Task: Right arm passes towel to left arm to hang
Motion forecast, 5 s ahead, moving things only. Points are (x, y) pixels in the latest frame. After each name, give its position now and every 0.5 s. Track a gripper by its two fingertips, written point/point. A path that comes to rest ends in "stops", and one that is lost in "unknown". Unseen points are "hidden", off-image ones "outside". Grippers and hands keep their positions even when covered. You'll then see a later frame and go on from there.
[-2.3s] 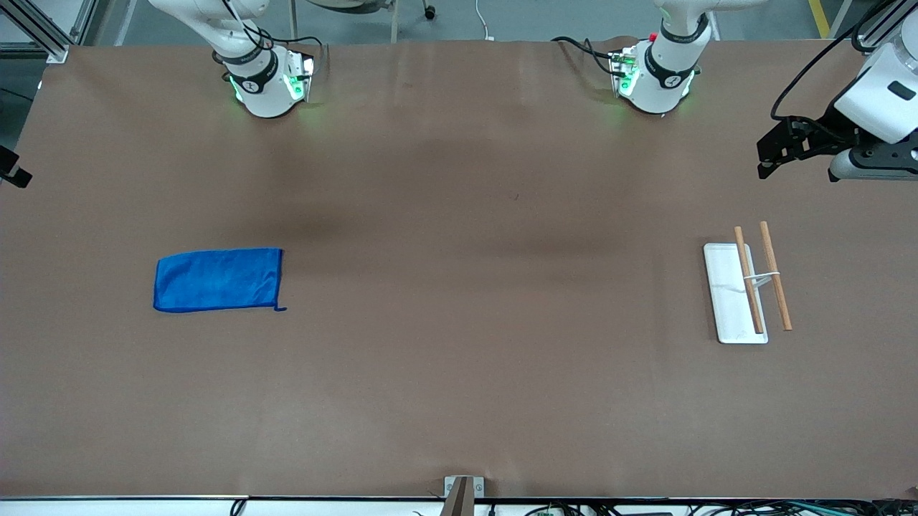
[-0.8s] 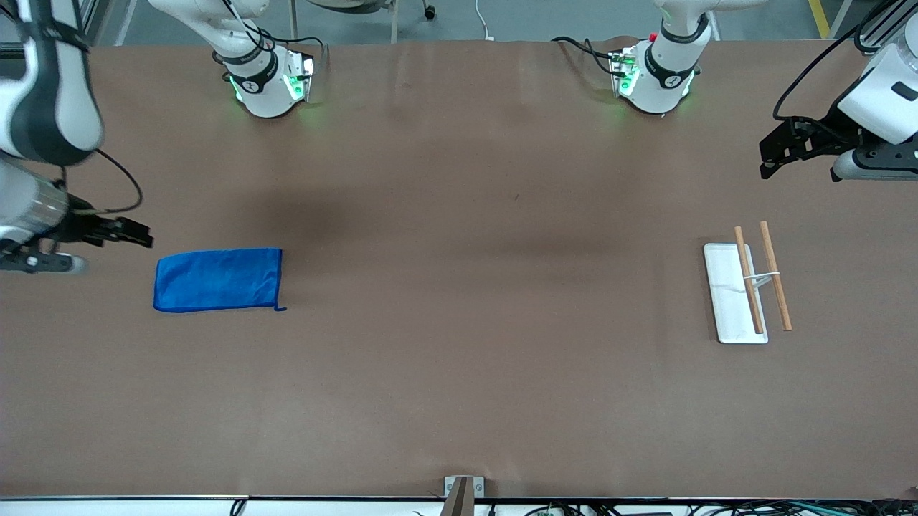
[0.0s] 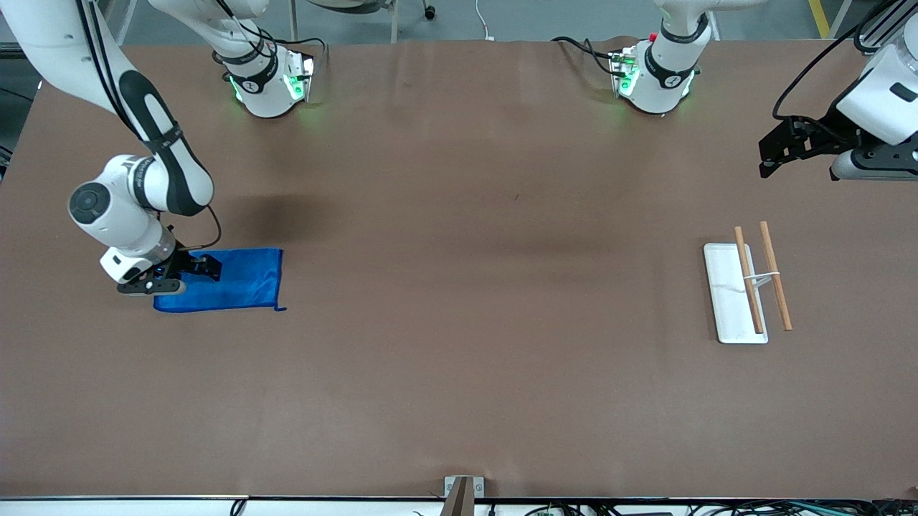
blue towel: (219, 280) (219, 280) (222, 280) (211, 274) (208, 263) (274, 249) (390, 231) (439, 202) (483, 198) (488, 196) (491, 195)
robot's left gripper: (764, 173)/(828, 176) (764, 173)/(828, 176) (764, 173)/(828, 176) (762, 173)/(826, 176) (754, 173)/(812, 178) (692, 192)/(730, 206) (618, 222)/(627, 229) (561, 219)/(551, 227) (528, 207)/(507, 216) (522, 201)/(492, 205) (529, 204)/(504, 206)
robot's right gripper: (177, 278)/(214, 277) (185, 280)/(218, 279) (196, 281)/(209, 281) (201, 273)/(206, 273) (168, 255)/(174, 255) (254, 251)/(260, 250) (375, 227)/(380, 225) (436, 200)/(441, 198) (480, 196)/(483, 195) stops

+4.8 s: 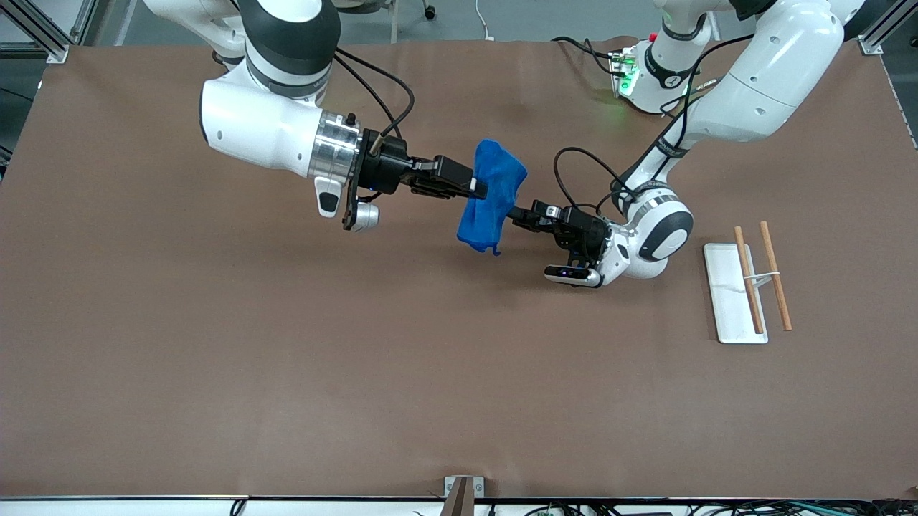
blue towel: (491, 195) (492, 195) (497, 199) (523, 231) (550, 265) (564, 275) (630, 274) (665, 281) (698, 282) (732, 282) (761, 282)
robot's left gripper: (533, 205)/(504, 207) (522, 200)/(500, 201) (516, 209)/(514, 209) (530, 231)/(529, 231) (557, 254)/(557, 254) (581, 261)/(582, 261) (636, 264)/(637, 264) (688, 266)/(689, 265) (736, 261)/(737, 261) (781, 266)/(783, 266) (813, 273)/(815, 272)
robot's right gripper: (486, 194)/(490, 192) (486, 194)/(490, 192) (486, 194)/(490, 192) (474, 199)/(487, 195) (353, 224)/(386, 217) (179, 237)/(222, 243) (41, 205)/(90, 216) outside/(19, 180) outside/(40, 184) outside/(35, 185) outside/(31, 183)

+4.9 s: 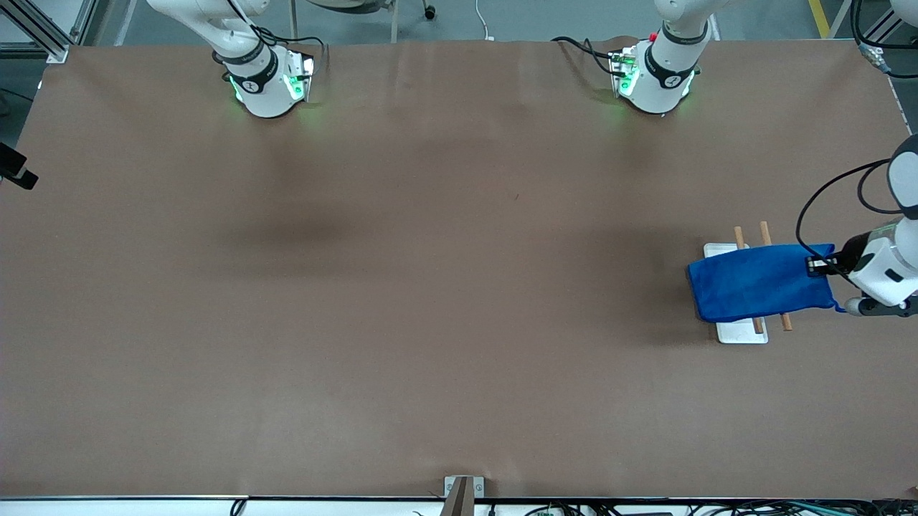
robot's left gripper: (809, 272)/(810, 272) (829, 272)/(830, 272) (836, 279)/(837, 279) (840, 282)/(842, 282) (826, 283)/(840, 284) (835, 291)/(879, 292) (857, 291)/(910, 293) (826, 257)/(883, 253) (814, 209)/(880, 208) (795, 167)/(863, 166) (774, 146)/(838, 145)

